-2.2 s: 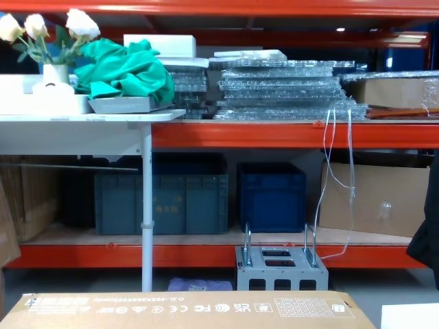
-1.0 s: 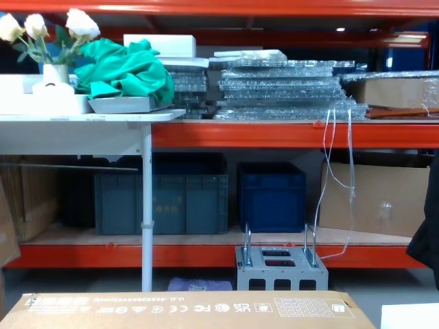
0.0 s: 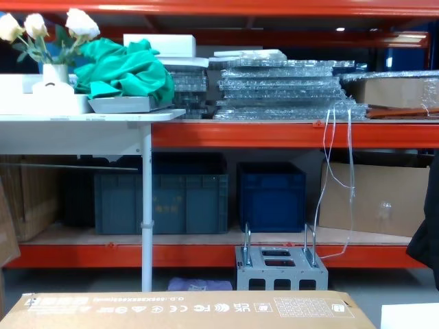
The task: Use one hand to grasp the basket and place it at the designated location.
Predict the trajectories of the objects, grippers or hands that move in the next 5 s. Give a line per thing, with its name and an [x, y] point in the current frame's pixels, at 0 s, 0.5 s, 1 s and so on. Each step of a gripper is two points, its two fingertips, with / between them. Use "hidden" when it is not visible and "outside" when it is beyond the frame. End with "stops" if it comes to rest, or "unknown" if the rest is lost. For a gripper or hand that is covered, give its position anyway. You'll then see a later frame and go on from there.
clear plastic basket with red handle: hidden hidden hidden hidden hidden hidden hidden hidden [438, 200] [438, 207] [426, 227]

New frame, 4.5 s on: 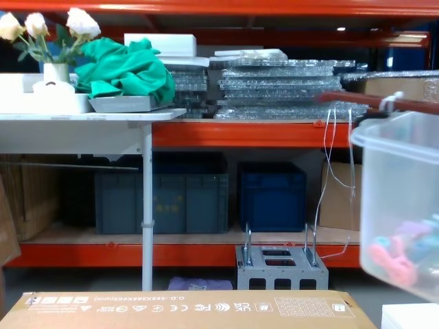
clear plastic basket with red handle: [438, 207] [426, 227] [406, 258] [378, 299] [350, 322] [323, 328] [303, 328] [295, 328] stops
black robot gripper: outside outside outside [419, 223]/[428, 234] [397, 260]/[409, 274] [371, 296]/[386, 315] [345, 319]/[360, 328] [332, 327]/[348, 328] [328, 328]/[345, 328] [326, 328]/[343, 328] [319, 328]/[344, 328]

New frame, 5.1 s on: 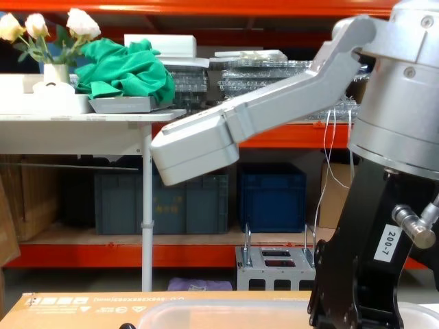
black robot gripper: [317, 328]/[344, 328] [312, 314]/[350, 328] [312, 289]/[349, 328] [323, 253]/[350, 318] [328, 248]/[360, 307] [317, 279]/[354, 318] [307, 309]/[348, 328] [308, 326]/[339, 328] [311, 328]/[331, 328] [313, 328]/[326, 328] [322, 313]/[331, 323]

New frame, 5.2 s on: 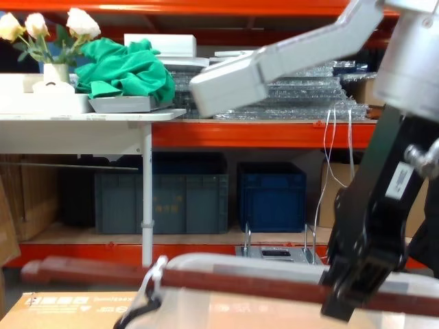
clear plastic basket with red handle: [296, 328] [340, 305] [388, 243] [432, 218] hidden hidden hidden hidden hidden hidden hidden
black robot gripper: [328, 303]/[335, 319] [368, 225]/[371, 236] [425, 160]/[426, 167] outside outside outside outside outside outside outside outside

